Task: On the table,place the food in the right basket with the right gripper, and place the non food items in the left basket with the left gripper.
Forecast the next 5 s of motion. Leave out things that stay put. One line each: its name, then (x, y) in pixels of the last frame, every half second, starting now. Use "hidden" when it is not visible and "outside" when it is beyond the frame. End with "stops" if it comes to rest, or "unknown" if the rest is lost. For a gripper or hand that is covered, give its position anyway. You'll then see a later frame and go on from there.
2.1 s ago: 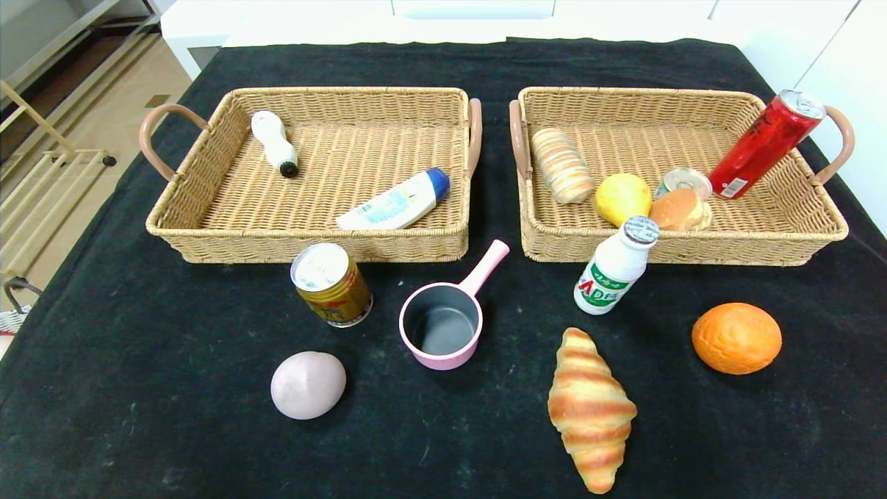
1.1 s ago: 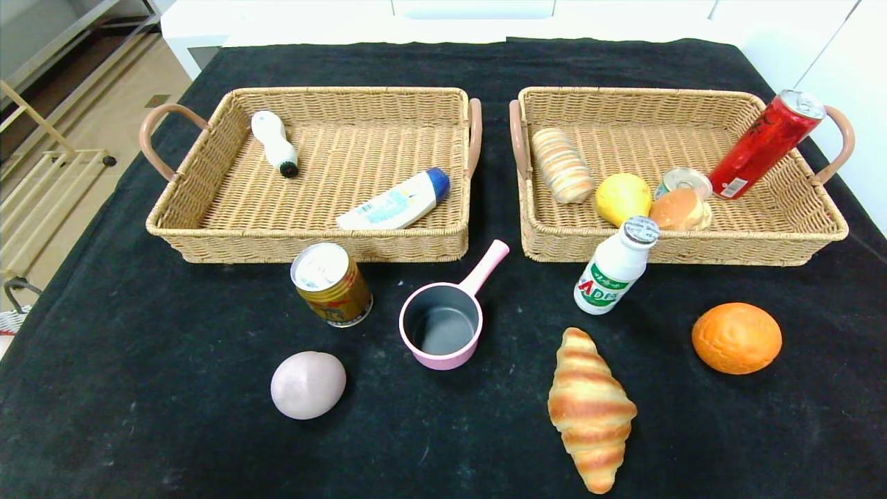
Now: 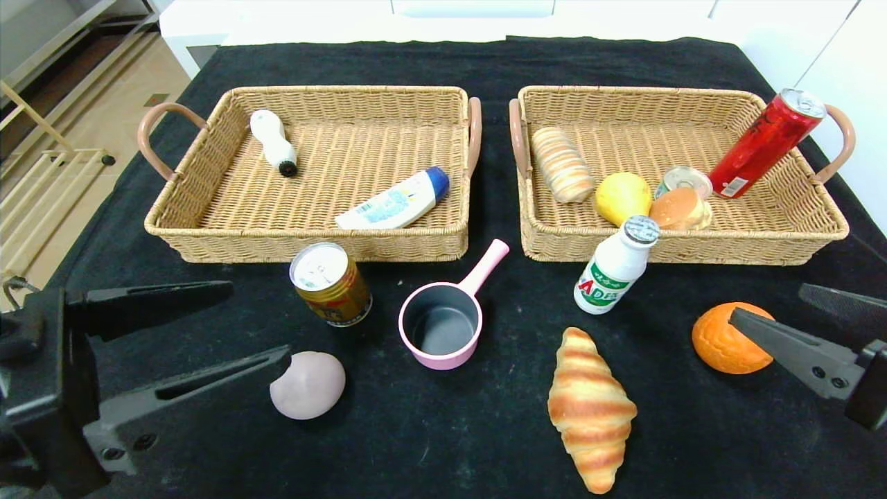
robot's left gripper: (226, 326) (263, 310) (262, 313) (257, 315) (248, 312) (244, 312) (237, 310) (232, 308) stops
robot's right gripper: (792, 312) (751, 314) (756, 325) (764, 319) (834, 310) (833, 309) (786, 306) (757, 315) (737, 325) (730, 327) (727, 330)

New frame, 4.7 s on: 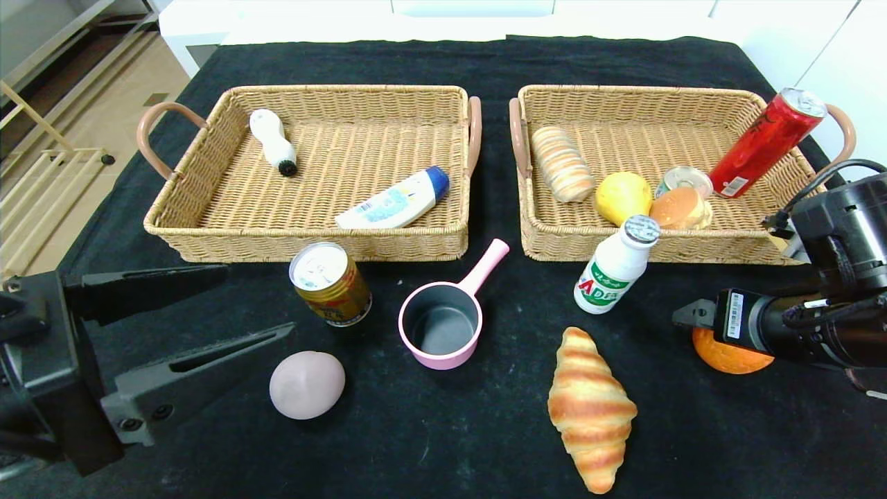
orange: (736, 338) (734, 338) (741, 318) (753, 288) (765, 258) (742, 194) (708, 143) (692, 147) (672, 144) (667, 125) (678, 128)
robot's left gripper: (227, 308) (225, 308) (227, 311) (231, 316) (229, 314) (220, 311) (212, 307) stops
robot's right gripper: (729, 328) (726, 331) (726, 332) (741, 326) (763, 269) (733, 174) (706, 130) (685, 139) (690, 134) (702, 143) (745, 220)

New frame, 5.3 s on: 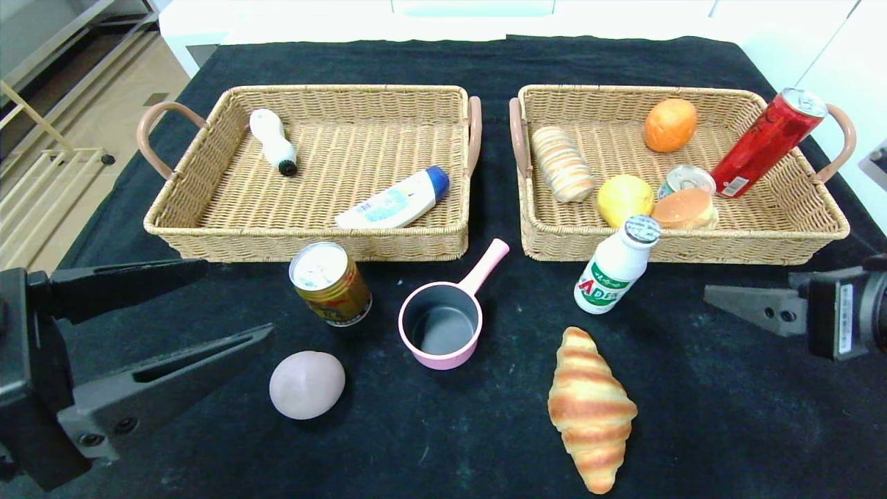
white drink bottle with green label: (614, 268) (614, 268) (614, 268) (614, 268) (614, 268) (614, 268) (614, 268) (619, 269) (627, 271) (643, 261) (688, 199)
robot's right gripper: (769, 288) (736, 328) (682, 314) (651, 286) (630, 271) (621, 256) (618, 253) (616, 256) (616, 256) (642, 251) (688, 194)

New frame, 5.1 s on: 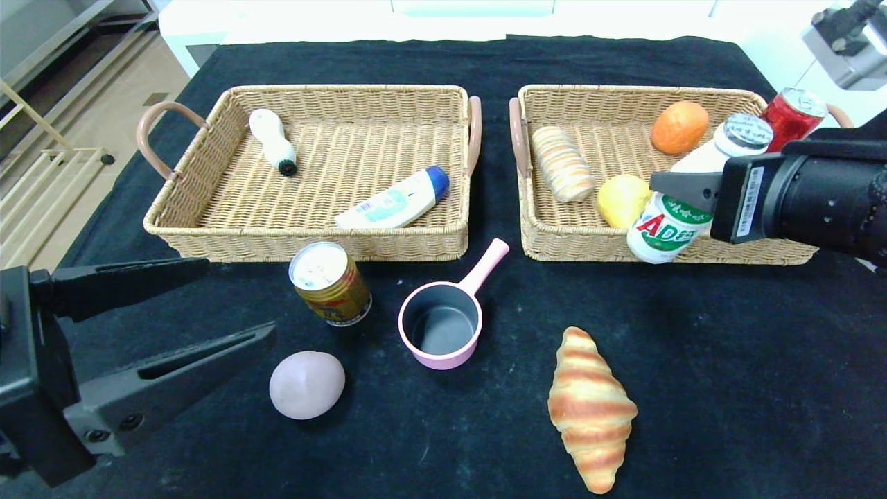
white drink bottle with green label: (694, 191) (683, 137) (656, 101) (638, 105) (628, 128) stops
robot's right gripper: (693, 182) (691, 116) (660, 93) (640, 91) (640, 103) (640, 106) (661, 110) (693, 172) (699, 261) (661, 323) (629, 364)

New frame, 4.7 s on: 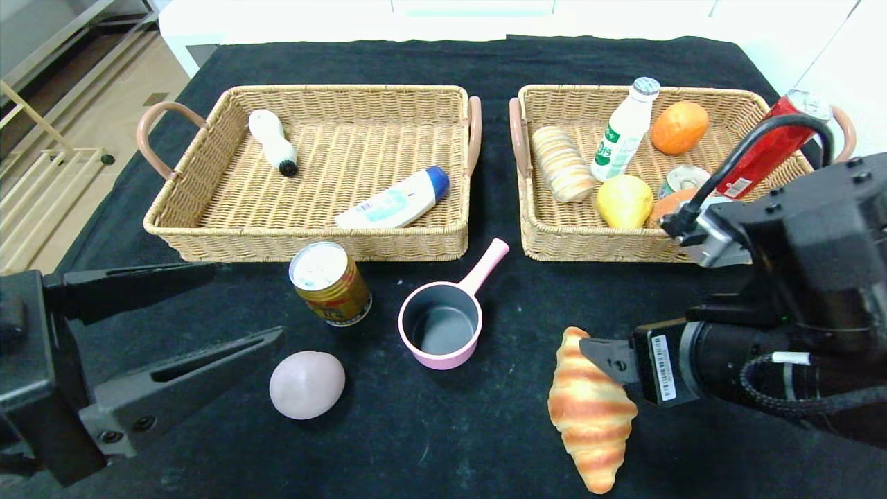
croissant: (590, 409) (590, 409) (590, 409) (591, 409) (591, 411) (592, 412) (592, 413) (596, 411) (613, 376) (625, 288) (618, 192)
robot's right gripper: (643, 337) (616, 371) (608, 377) (601, 385) (594, 392) (593, 396) (593, 400) (595, 402) (616, 372) (627, 277) (622, 179)

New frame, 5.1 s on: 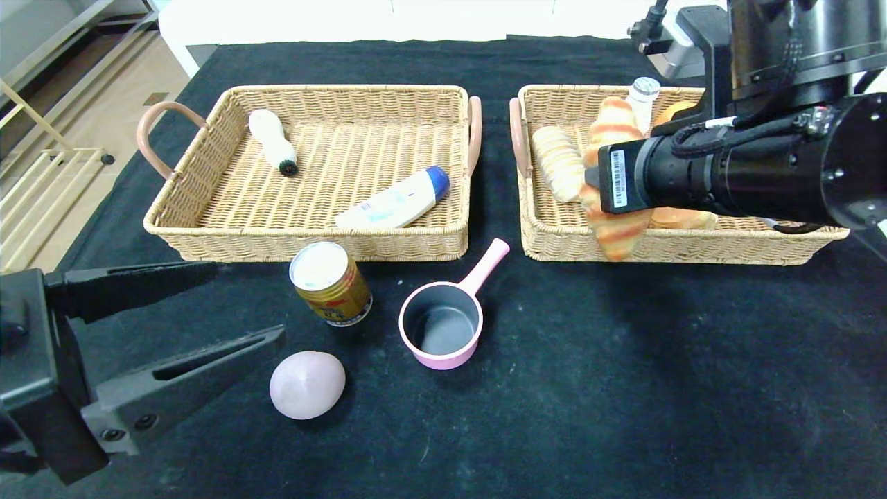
croissant: (617, 179) (609, 131) (613, 118) (613, 126) (587, 154) (571, 168) (556, 168) stops
robot's left gripper: (216, 308) (215, 307) (215, 307) (215, 307) (217, 311) (214, 307) (213, 306) (222, 308) (240, 310) (244, 273) (201, 328)
robot's right gripper: (621, 172) (612, 128) (619, 115) (621, 120) (624, 120) (627, 120) (612, 177) (621, 293) (646, 370) (700, 368) (718, 368)

